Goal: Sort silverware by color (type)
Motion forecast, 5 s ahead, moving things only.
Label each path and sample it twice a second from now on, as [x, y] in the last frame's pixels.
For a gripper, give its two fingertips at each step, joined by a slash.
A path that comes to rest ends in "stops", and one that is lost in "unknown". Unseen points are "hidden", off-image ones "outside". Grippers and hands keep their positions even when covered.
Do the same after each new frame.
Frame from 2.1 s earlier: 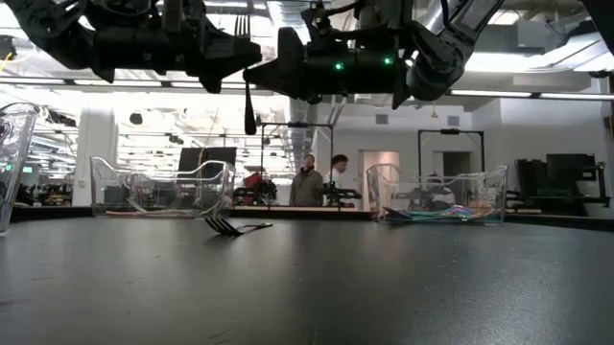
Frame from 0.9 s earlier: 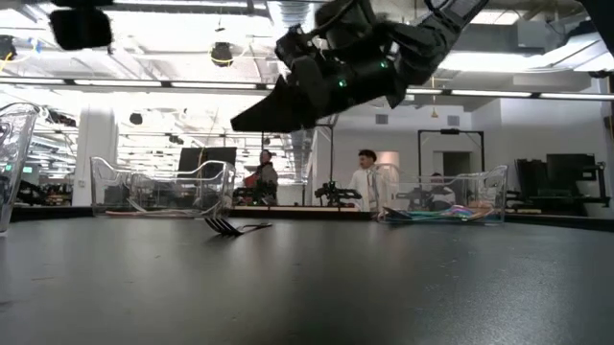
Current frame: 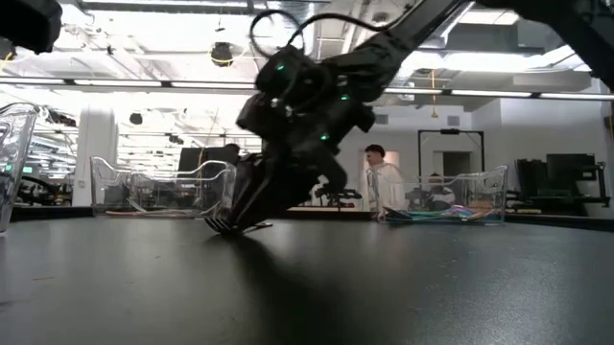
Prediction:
black fork: [237, 227] [245, 227] [254, 227] [264, 228] [271, 229] [272, 227] [259, 186] [231, 135] [259, 102] stops
left gripper: outside outside [82, 42]/[82, 70] [114, 75]/[114, 98] [141, 104]/[140, 121] [163, 101]/[158, 115] [177, 104]/[171, 117] [185, 110]/[177, 121] [182, 96]/[173, 107] [219, 70]/[212, 82] [241, 59]/[237, 68]
right gripper: [228, 230]/[238, 231] [233, 229]/[241, 231] [240, 229]/[247, 231] [258, 231]/[267, 231] [271, 233]/[283, 232] [261, 229]/[266, 230] [239, 180]/[244, 183] [214, 122]/[218, 127] [247, 89]/[251, 94] [249, 83]/[253, 88] [249, 83]/[254, 89]

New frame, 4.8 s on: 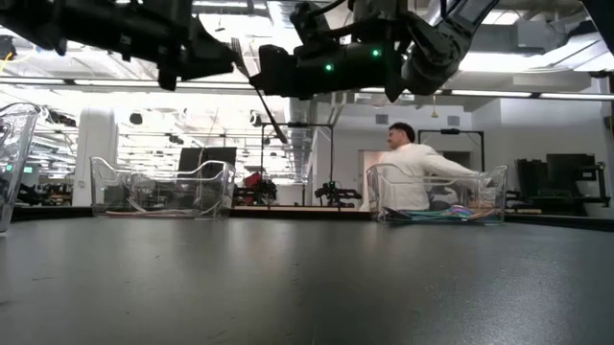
black fork: [258, 92] [261, 105] [200, 117] hidden hidden hidden hidden hidden hidden hidden hidden
left gripper: [239, 57]/[233, 69] [244, 62]/[241, 67] [208, 72]/[202, 76] outside outside outside [113, 38]/[106, 41] [186, 35]/[180, 24] [189, 16]/[188, 28] [168, 32]/[171, 45] [167, 37]/[169, 49]
right gripper: [249, 80]/[254, 85] [248, 88]/[253, 92] [247, 92]/[253, 94] [250, 103]/[256, 105] [250, 113]/[256, 117] [244, 116]/[253, 123] [280, 62]/[283, 70] [357, 42]/[358, 52] [421, 16]/[423, 22] [434, 47]/[438, 50] [452, 83]/[454, 87]

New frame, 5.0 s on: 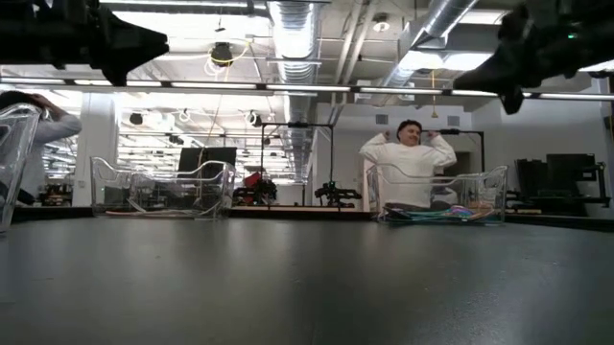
left gripper: [167, 37]/[169, 49] [165, 49]/[166, 54] [167, 61]/[168, 65] [164, 55]/[165, 60] [162, 55]/[163, 60] [169, 83]/[169, 87] stops
right gripper: [452, 83]/[454, 87] [468, 75]/[469, 79] [477, 69]/[478, 73] [477, 79]/[478, 83] [477, 88]/[478, 93] [482, 84]/[483, 89] [483, 84]/[484, 88] [475, 90]/[476, 95] stops

